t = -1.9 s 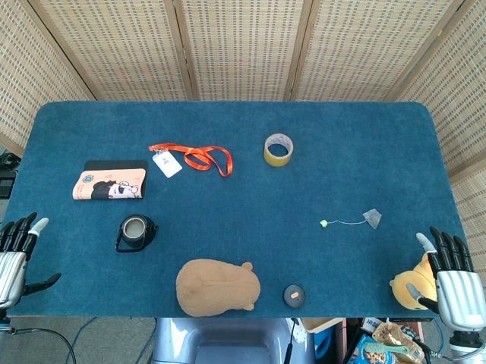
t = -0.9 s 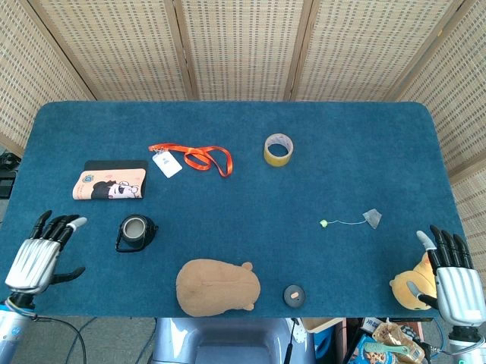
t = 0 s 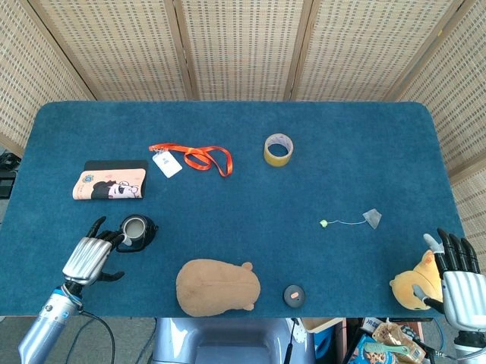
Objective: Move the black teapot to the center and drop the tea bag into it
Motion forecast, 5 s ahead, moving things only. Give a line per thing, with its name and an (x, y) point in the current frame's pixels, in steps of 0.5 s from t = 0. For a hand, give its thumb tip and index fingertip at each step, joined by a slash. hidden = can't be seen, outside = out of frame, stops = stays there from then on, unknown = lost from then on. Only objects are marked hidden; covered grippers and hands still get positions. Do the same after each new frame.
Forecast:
black teapot: (137, 232) (137, 232) (137, 234) (140, 236) (140, 236) (140, 237) (139, 242) (134, 250) (135, 239) (145, 225) (179, 212)
left robot hand: (124, 274)/(130, 243) (129, 274)/(135, 245) (131, 278)/(137, 249) (131, 283)/(137, 255) (131, 282)/(136, 253) (132, 280)/(132, 262) (135, 269)/(133, 248) (138, 258)/(135, 249) (138, 246)/(137, 236) (149, 231)/(147, 222) (182, 218)/(183, 206)
right robot hand: (415, 286)/(425, 235) (418, 288)/(430, 237) (419, 288)/(432, 238) (420, 289)/(434, 239) (420, 289)/(434, 239) (422, 290)/(437, 240) stops

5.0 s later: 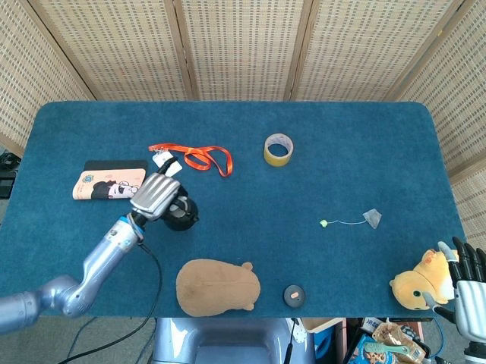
black teapot: (179, 212) (215, 208) (241, 214) (257, 221) (257, 227) (259, 227) stops
left robot hand: (182, 218)/(183, 206) (218, 217)/(221, 206) (245, 221)/(249, 210) (263, 225)/(267, 215) (264, 230)/(268, 221) (264, 233)/(268, 223) (265, 234)/(279, 207) (262, 234)/(284, 192) (238, 228)/(262, 178) (180, 227)/(193, 172) (123, 240)/(124, 180)
right robot hand: (424, 293)/(439, 243) (423, 295)/(438, 244) (425, 297)/(440, 245) (427, 298)/(441, 246) (428, 299)/(442, 246) (428, 300)/(442, 246) (428, 299)/(442, 246) (429, 298)/(444, 246) (428, 295)/(442, 244) (423, 289)/(436, 237) (408, 274)/(413, 224)

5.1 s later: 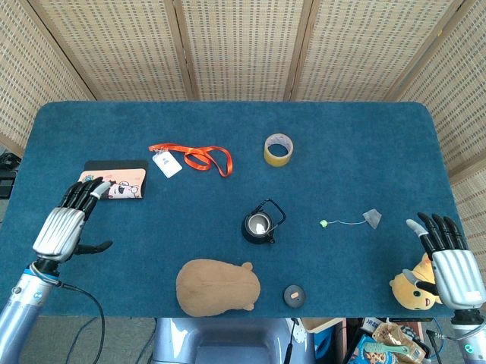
left robot hand: (112, 243)/(111, 183) (90, 264)/(84, 204) (83, 274)/(76, 214) (84, 270)/(78, 211) (85, 263)/(78, 202) stops
right robot hand: (404, 271)/(408, 221) (385, 262)/(382, 213) (360, 251)/(350, 205) (337, 241)/(322, 202) (327, 235)/(311, 209) (330, 234)/(316, 219) (335, 234)/(323, 221) (335, 233)/(324, 222) (335, 239)/(323, 227) (340, 247)/(328, 237) (345, 245)/(333, 235)

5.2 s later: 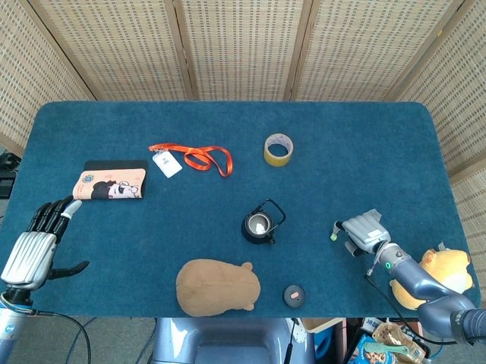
right robot hand: (346, 243)/(334, 234) (343, 242)/(332, 228) (345, 248)/(333, 237) (347, 249)/(337, 240) (344, 249)/(335, 234) (339, 250)/(332, 238) (336, 248)/(332, 238) (336, 248)/(334, 240) (336, 248)/(335, 241) stops

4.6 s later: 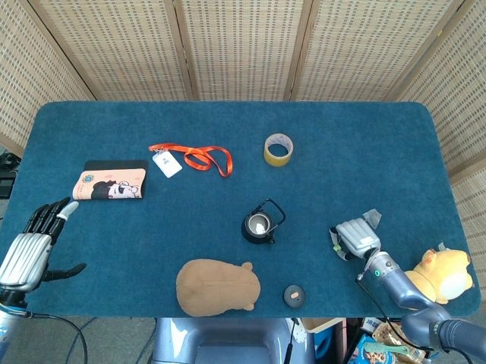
tea bag with green tag: (371, 221) (371, 221) (371, 221) (371, 221) (361, 221) (328, 224) (308, 224) (296, 224) (282, 224) (268, 224) (266, 226)
left robot hand: (86, 265)/(77, 202) (85, 264)/(77, 202) (85, 263)/(76, 202) (85, 263)/(75, 202) (87, 267)/(80, 206) (87, 268)/(81, 207) (87, 270)/(83, 210) (88, 273)/(86, 212) (87, 274)/(86, 214) (84, 276)/(82, 216) (82, 277)/(80, 218)
right robot hand: (336, 249)/(335, 244) (336, 249)/(336, 245) (337, 249)/(336, 246) (336, 245)/(335, 242) (333, 227)/(332, 223) (329, 218)/(327, 214) (321, 211)/(319, 207) (307, 209)/(305, 205) (288, 210)/(286, 206) (275, 210)/(273, 206) (270, 212)/(268, 209)

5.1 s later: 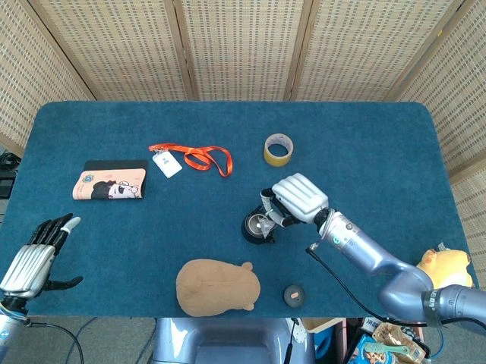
right robot hand: (270, 213)/(267, 209) (266, 210)/(264, 206) (285, 211)/(283, 207) (299, 212)/(293, 204) (300, 216)/(288, 199) (295, 226)/(279, 207) (288, 234)/(274, 220) (277, 239)/(265, 224) (269, 241)/(259, 225) (271, 241)/(260, 225) (273, 239)/(262, 224)

